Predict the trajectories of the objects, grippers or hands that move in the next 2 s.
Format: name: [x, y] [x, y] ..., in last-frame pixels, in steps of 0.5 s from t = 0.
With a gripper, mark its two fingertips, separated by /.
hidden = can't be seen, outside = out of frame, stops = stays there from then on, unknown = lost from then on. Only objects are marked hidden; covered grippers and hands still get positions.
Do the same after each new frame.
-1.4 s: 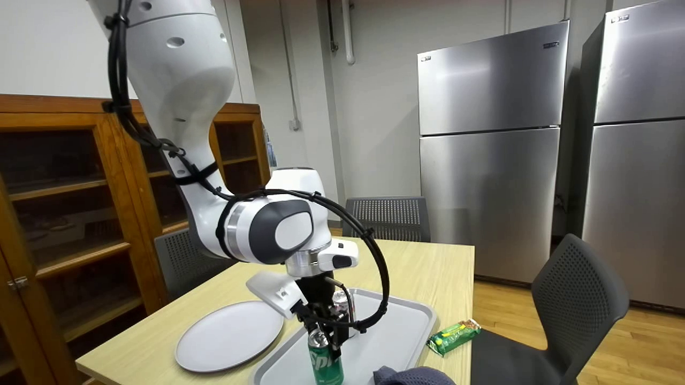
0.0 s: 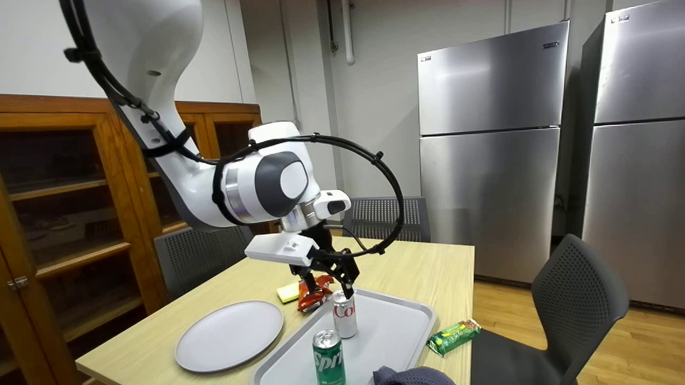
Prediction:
gripper: [350, 295]/[314, 291] [331, 276]/[296, 273] [317, 275]/[283, 272] stops

